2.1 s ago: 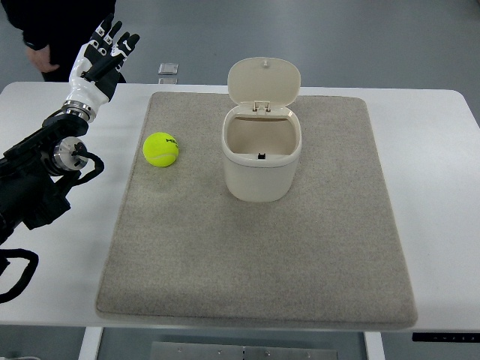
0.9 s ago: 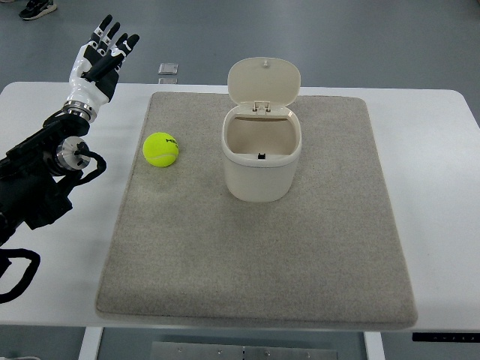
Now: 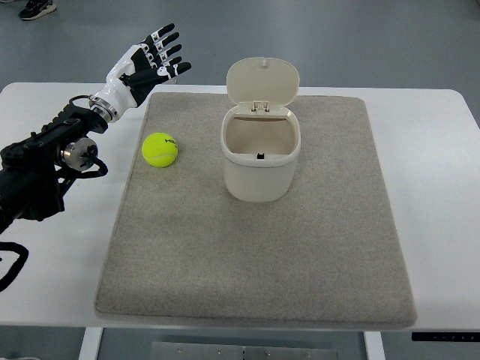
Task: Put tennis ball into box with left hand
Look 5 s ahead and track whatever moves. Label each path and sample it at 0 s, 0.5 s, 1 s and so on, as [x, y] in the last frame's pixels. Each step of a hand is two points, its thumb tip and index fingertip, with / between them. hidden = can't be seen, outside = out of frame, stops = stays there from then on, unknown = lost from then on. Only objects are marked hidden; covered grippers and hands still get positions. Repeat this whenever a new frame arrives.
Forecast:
yellow tennis ball: [161, 149] [161, 149] [161, 149] [161, 149] [161, 149] [161, 149] [161, 149] [161, 149] [161, 146] [162, 138] [159, 125]
left black-and-white robot hand: [189, 66]/[173, 26] [167, 93]/[168, 46] [160, 123]/[175, 77] [153, 148]/[180, 104] [150, 162]/[183, 121] [151, 165]/[184, 125] [152, 168]/[184, 128] [154, 169]/[183, 136] [156, 166]/[181, 141] [158, 157]/[180, 133] [158, 142]/[175, 117]

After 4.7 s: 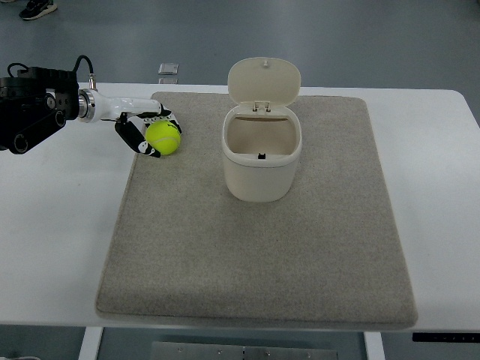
yellow tennis ball: [163, 137] [156, 117] [149, 97] [164, 74] [178, 69] [209, 94] [229, 101] [241, 99] [245, 102] [258, 131] [268, 154]
left black-and-white robot hand: [159, 156]/[181, 132] [157, 133]/[171, 107] [155, 110]/[162, 83] [171, 88]/[178, 57] [182, 86]/[196, 50] [212, 113]/[230, 75] [232, 120]/[249, 82] [245, 118]/[260, 81] [249, 121]/[264, 83] [251, 126]/[267, 81] [248, 117]/[263, 66]

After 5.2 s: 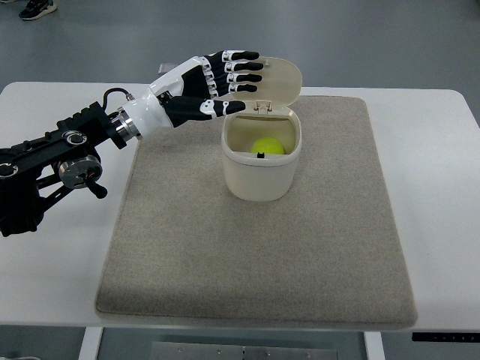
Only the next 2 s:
left black-and-white robot hand: [244, 106]/[258, 56] [185, 61]/[187, 15] [147, 40]/[133, 11] [149, 42]/[130, 15] [152, 43]/[129, 19]

